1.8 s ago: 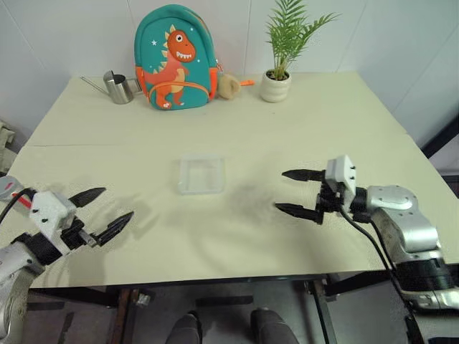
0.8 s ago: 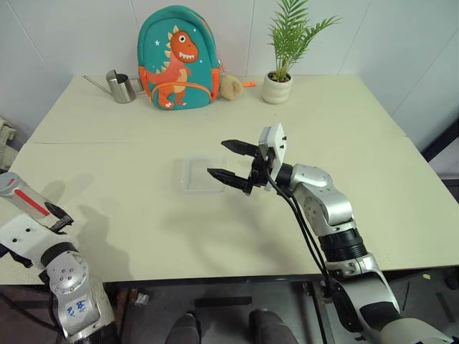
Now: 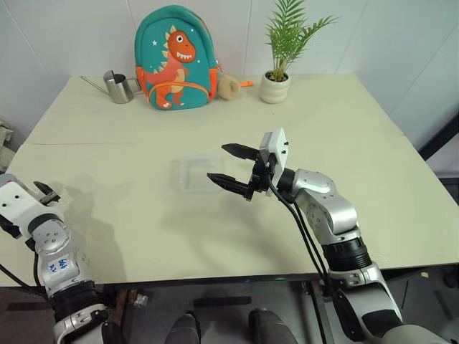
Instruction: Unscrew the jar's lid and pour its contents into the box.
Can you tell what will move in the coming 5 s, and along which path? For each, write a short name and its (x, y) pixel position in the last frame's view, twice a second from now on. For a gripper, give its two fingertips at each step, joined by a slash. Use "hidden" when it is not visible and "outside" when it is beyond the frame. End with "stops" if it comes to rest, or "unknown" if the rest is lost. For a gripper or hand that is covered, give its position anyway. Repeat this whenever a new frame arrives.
silver jar with red stripe: (23, 199) (22, 199) (23, 196) (94, 171) (173, 176) (202, 183) (204, 185) (202, 185) (197, 185) (191, 182) (194, 181)
gray lid with red arrow: (3, 184) hidden (6, 178) (86, 157) (170, 160) (201, 167) (203, 169) (200, 168) (195, 167) (189, 164) (191, 163)
left gripper: (0, 201)/(34, 181) (0, 197)/(26, 178) (0, 193)/(23, 179) (82, 163)/(108, 165) (171, 165)/(186, 178) (204, 172)/(213, 188) (206, 174)/(215, 191) (205, 174)/(215, 191) (203, 173)/(213, 190) (199, 170)/(209, 186) (201, 169)/(211, 185)
right gripper: (221, 147)/(207, 174) (224, 150)/(209, 177) (226, 153)/(210, 179) (238, 149)/(222, 175) (220, 147)/(205, 177) (205, 148)/(190, 179) (201, 153)/(189, 180) (203, 150)/(196, 178) (208, 140)/(206, 175) (211, 131)/(210, 172) (214, 131)/(212, 170)

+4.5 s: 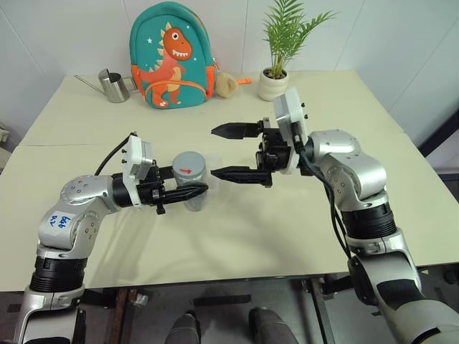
silver jar with red stripe: (191, 182) (194, 181) (197, 180) (197, 183) stops
gray lid with red arrow: (189, 164) (191, 163) (194, 162) (194, 165) (196, 165) (197, 164) (195, 163) (196, 168) stops
right gripper: (211, 131)/(210, 172) (214, 131)/(212, 170) (218, 131)/(214, 168) (226, 128)/(221, 163) (197, 138)/(193, 176) (199, 138)/(191, 173) (226, 128)/(219, 161) (227, 131)/(221, 165) (187, 140)/(181, 178) (186, 142)/(179, 178) (195, 143)/(190, 178)

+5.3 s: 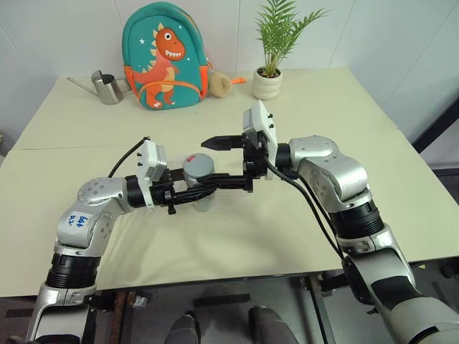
silver jar with red stripe: (200, 183) (199, 183) (199, 185) (198, 187) (197, 189) (196, 191) (187, 186) (181, 167) (155, 130) (159, 122) (181, 113)
gray lid with red arrow: (198, 166) (197, 166) (196, 168) (201, 166) (221, 153) (242, 139) (299, 174) (293, 177) (298, 177) hidden hidden
left gripper: (207, 171)/(217, 188) (205, 171)/(215, 188) (204, 173)/(215, 190) (204, 175)/(215, 192) (203, 176)/(214, 193) (202, 178)/(212, 195) (194, 173)/(204, 188) (186, 156)/(197, 169) (156, 120)/(170, 130) (161, 123)/(169, 108) (188, 119)/(198, 111)
right gripper: (200, 145)/(196, 179) (209, 144)/(205, 178) (201, 145)/(200, 180) (195, 147)/(193, 178) (217, 138)/(212, 161) (239, 129)/(232, 143) (298, 168)/(288, 174) (292, 143)/(275, 163) (258, 153)/(247, 182) (262, 158)/(249, 185) (260, 161)/(247, 186)

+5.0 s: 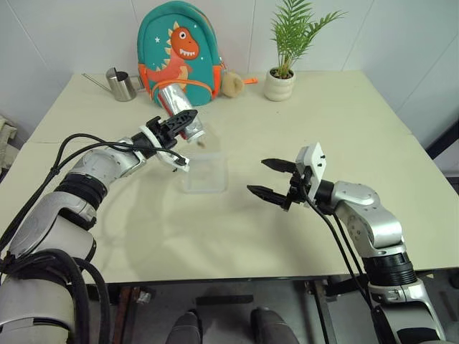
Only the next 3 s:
silver jar with red stripe: (181, 113) (184, 118) (122, 127) (108, 141) (94, 156) (92, 166) (91, 169)
small dark pieces: (201, 144) (211, 187) (212, 187) (210, 187) (208, 187) (206, 187) (204, 188)
left gripper: (188, 119)/(198, 111) (191, 124)/(201, 119) (119, 122)/(136, 131) (94, 146)/(118, 155) (68, 169)/(99, 180) (69, 193)/(98, 210) (143, 174)/(161, 205)
right gripper: (260, 161)/(247, 186) (259, 161)/(244, 185) (259, 164)/(245, 188) (258, 164)/(245, 189) (258, 163)/(246, 191) (262, 162)/(252, 191) (281, 160)/(272, 188)

